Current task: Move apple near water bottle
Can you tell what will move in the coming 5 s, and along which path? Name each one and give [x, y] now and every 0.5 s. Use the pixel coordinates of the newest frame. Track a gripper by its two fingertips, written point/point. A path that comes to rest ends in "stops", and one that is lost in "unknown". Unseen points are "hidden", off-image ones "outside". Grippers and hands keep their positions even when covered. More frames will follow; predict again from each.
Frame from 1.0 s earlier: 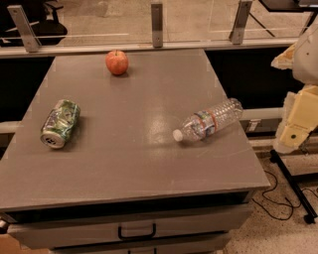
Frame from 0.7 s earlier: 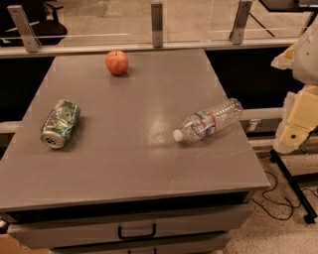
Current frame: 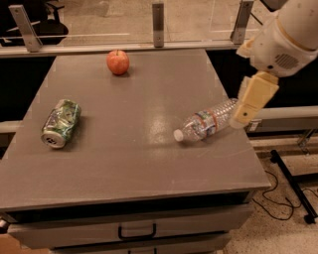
red apple: [117, 63] [117, 63] [117, 63] [117, 63] [117, 63] [117, 63] [117, 62] [119, 61] [125, 57] [148, 57] [165, 70]
robot gripper: [236, 125]/[241, 95] [196, 98]/[202, 74] [182, 90]/[188, 66] [164, 85]/[173, 63] [136, 78]/[145, 58] [112, 74]/[122, 54] [107, 69]/[115, 54] [109, 65]/[115, 53] [115, 61]/[122, 49] [137, 61]/[143, 49] [153, 75]/[160, 62]

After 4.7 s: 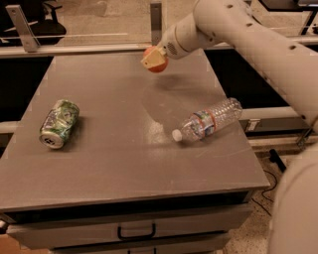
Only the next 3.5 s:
red apple: [156, 59] [169, 75] [179, 86] [185, 92] [188, 95] [189, 98] stops
robot gripper: [144, 64]/[151, 51] [158, 80]/[164, 67] [167, 91]/[174, 77] [173, 97]/[179, 83] [173, 101]/[181, 85] [171, 106]/[182, 84] [183, 100]/[192, 82] [195, 92]/[202, 81]

